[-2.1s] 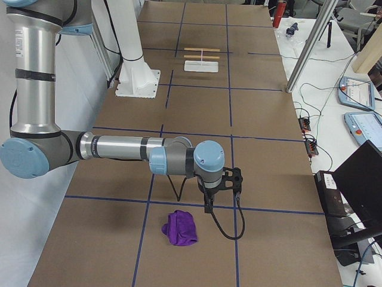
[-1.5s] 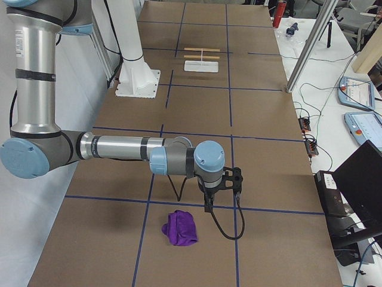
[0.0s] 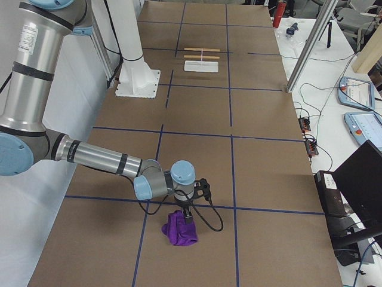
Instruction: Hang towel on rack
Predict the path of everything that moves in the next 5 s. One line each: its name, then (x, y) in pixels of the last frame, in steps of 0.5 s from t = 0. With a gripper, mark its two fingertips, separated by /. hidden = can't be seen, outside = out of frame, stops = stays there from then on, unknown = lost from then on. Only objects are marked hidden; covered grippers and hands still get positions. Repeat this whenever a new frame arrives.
purple towel: (180, 228) (180, 228) (180, 228) (183, 224) (191, 212) (220, 165) (250, 117) (254, 77) (245, 56) (238, 47) (233, 41)
robot's left gripper: outside outside outside outside outside outside outside (243, 6)/(243, 5) (239, 15)/(244, 9) (229, 28)/(237, 21) (222, 38)/(232, 30)
robot's right gripper: (182, 201)/(187, 220) (179, 211)/(184, 229) (176, 210)/(181, 229) (178, 215)/(180, 223) (191, 204)/(191, 206) (230, 170)/(231, 171) (258, 113)/(258, 115) (250, 66)/(250, 68) (241, 41)/(241, 43) (230, 33)/(230, 35) (229, 31)/(229, 33)

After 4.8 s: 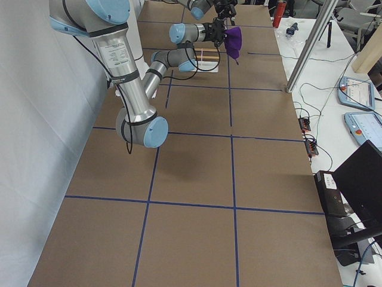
purple towel: (233, 42) (233, 40) (232, 39) (231, 39) (229, 39) (228, 38) (227, 38) (227, 38) (226, 40) (225, 47) (223, 54)
robot's left gripper: (224, 35)/(233, 27) (219, 41)/(229, 33) (220, 44)/(231, 37) (221, 44)/(232, 35) (222, 43)/(232, 36) (222, 43)/(232, 36) (222, 43)/(232, 36) (226, 41)/(228, 40) stops
robot's right gripper: (229, 31)/(229, 33) (230, 30)/(230, 32) (229, 28)/(229, 30) (227, 28)/(228, 30) (227, 29)/(227, 31) (225, 27)/(225, 29) (224, 27)/(224, 29) (224, 26)/(224, 28) (224, 26)/(224, 28) (222, 21)/(223, 28) (220, 15)/(221, 34)

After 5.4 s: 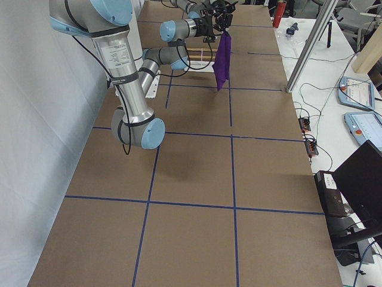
purple towel: (222, 60) (216, 47) (216, 47) (211, 50) (203, 54) (203, 53) (204, 54) (204, 55) (204, 58) (204, 61) (204, 61)
robot's left gripper: (227, 38)/(227, 37) (219, 26)/(220, 25) (220, 19)/(221, 18) (214, 28)/(214, 28) (205, 31)/(205, 31) (204, 31)/(204, 31) (204, 32)/(205, 32) (206, 33)/(206, 33) (208, 38)/(208, 39) (207, 37)/(209, 41) (205, 33)/(207, 42)
robot's right gripper: (218, 15)/(220, 34) (218, 21)/(220, 40) (229, 40)/(230, 58) (233, 72)/(235, 87) (232, 98)/(236, 111) (232, 110)/(238, 123) (231, 119)/(238, 132) (230, 120)/(238, 133) (229, 121)/(236, 134) (227, 124)/(234, 138) (216, 144)/(223, 158)

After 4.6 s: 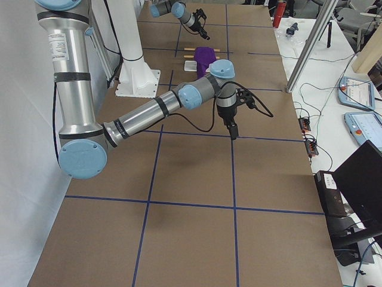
robot's left gripper: (207, 36)/(209, 41) (205, 33)/(207, 42) (213, 25)/(212, 35) (225, 18)/(222, 28) (228, 8)/(225, 15) outside/(222, 4) (219, 1)/(218, 5) outside/(216, 4) outside/(215, 2) outside outside
robot's right gripper: (226, 126)/(233, 140) (215, 147)/(222, 161) (210, 170)/(218, 187) (210, 179)/(216, 199) (216, 173)/(219, 194) (218, 167)/(220, 188) (217, 167)/(219, 188) (217, 168)/(219, 189) (216, 168)/(218, 189) stops

